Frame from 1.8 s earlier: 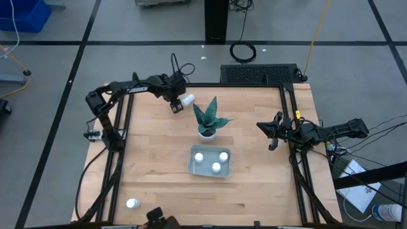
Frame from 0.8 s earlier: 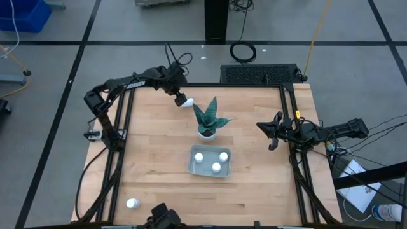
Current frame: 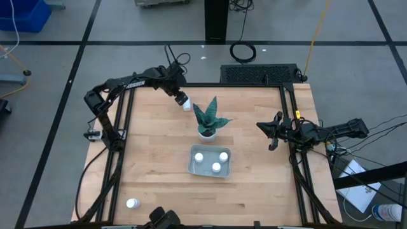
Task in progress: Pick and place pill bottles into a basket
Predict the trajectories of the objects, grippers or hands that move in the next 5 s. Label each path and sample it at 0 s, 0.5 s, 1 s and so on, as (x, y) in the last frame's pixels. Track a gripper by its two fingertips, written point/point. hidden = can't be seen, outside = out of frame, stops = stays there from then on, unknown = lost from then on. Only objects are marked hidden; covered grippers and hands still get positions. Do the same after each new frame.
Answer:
white pill bottle: (186, 104) (188, 105) (189, 107) (190, 108) (190, 109) (190, 110) (191, 110) (193, 109) (194, 109) (192, 108) (190, 106)
robot's left gripper: (179, 94)/(183, 99) (178, 97)/(185, 100) (180, 100)/(189, 107) (183, 107)/(189, 115) (182, 108)/(187, 117) (179, 111)/(185, 119) (183, 108)/(188, 118) (189, 105)/(197, 113) (190, 106)/(196, 112) (188, 109)/(192, 114) (188, 111)/(191, 116)

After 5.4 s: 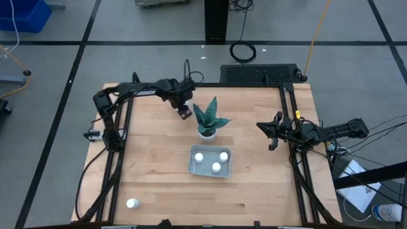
white pill bottle: (188, 104) (178, 101) (181, 103) (192, 108) (201, 114) (205, 121) (208, 126) (208, 127) (208, 127) (211, 127) (218, 133)
robot's left gripper: (181, 106)/(184, 111) (174, 101)/(178, 106) (176, 101)/(180, 103) (190, 108)/(192, 111) (205, 117)/(206, 120) (209, 124)/(210, 126) (209, 127)/(210, 130) (209, 130)/(210, 133) (209, 130)/(210, 133) (209, 127)/(209, 132) (200, 127)/(198, 134)
robot's right gripper: (257, 124)/(257, 124) (257, 124)/(257, 124) (258, 123)/(258, 123) (279, 100)/(279, 100) (268, 106)/(268, 106) (240, 115)/(237, 115) (222, 119)/(219, 117) (211, 122)/(209, 119) (210, 123)/(209, 121) (215, 121)/(214, 119) (220, 129)/(220, 125)

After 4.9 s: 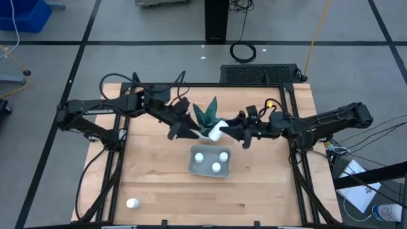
white pill bottle: (218, 130) (215, 145) (212, 155) (210, 156) stops
robot's left gripper: (201, 129)/(199, 136) (189, 122)/(188, 125) (178, 112)/(178, 112) (165, 114)/(165, 114) (158, 134)/(159, 135) (166, 138)/(165, 141) (164, 140)/(162, 143) stops
robot's right gripper: (221, 126)/(220, 122) (217, 143)/(218, 137) (210, 155)/(211, 149) (207, 157)/(209, 151) (207, 155)/(209, 150) (208, 154)/(210, 149) (205, 157)/(207, 151) (205, 155)/(207, 150) (204, 155)/(206, 149) (203, 156)/(206, 147) (198, 156)/(200, 145)

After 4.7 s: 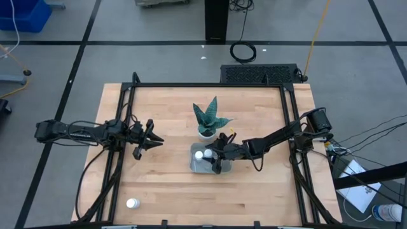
robot's left gripper: (164, 141)/(163, 144) (164, 141)/(163, 144) (164, 141)/(163, 144) (164, 141)/(163, 144) (163, 144)/(161, 146) (153, 123)/(150, 124) (149, 109)/(147, 109) (160, 146)/(161, 148) (144, 192)/(145, 195) (126, 207)/(127, 210) (126, 201)/(134, 209)
robot's right gripper: (202, 156)/(205, 146) (200, 156)/(202, 145) (231, 145)/(231, 133) (255, 144)/(253, 132) (254, 150)/(252, 138) stops

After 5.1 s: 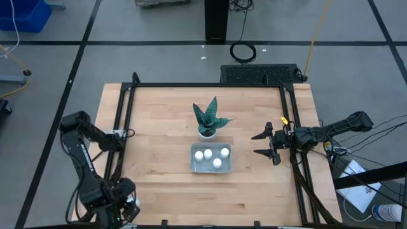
white pill bottle: (133, 204) (133, 204) (133, 204) (133, 204) (133, 204) (135, 202) (137, 200) (139, 197) hidden hidden hidden
robot's left gripper: (124, 200)/(133, 208) (125, 200)/(135, 208) (125, 199)/(134, 207) (126, 200)/(135, 208) (128, 206)/(137, 214) (134, 202)/(141, 211) (130, 193)/(129, 207) (131, 185)/(128, 199) (142, 186)/(138, 198) (146, 188)/(141, 201) (151, 192)/(150, 199)

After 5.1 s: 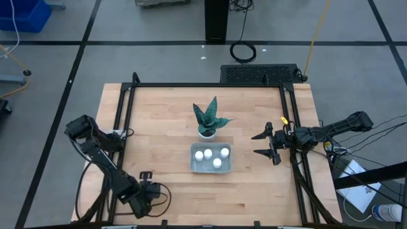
white pill bottle: hidden (169, 179) (175, 174) (179, 171) (180, 174) (180, 177) (180, 178) (180, 178) (180, 178) hidden hidden
robot's left gripper: (153, 192)/(153, 199) (171, 179)/(174, 186) (177, 165)/(181, 170) (179, 165)/(184, 170) (177, 171)/(183, 178) (177, 176)/(182, 184) (173, 182)/(179, 190) (172, 175)/(179, 179) (177, 170)/(185, 175) stops

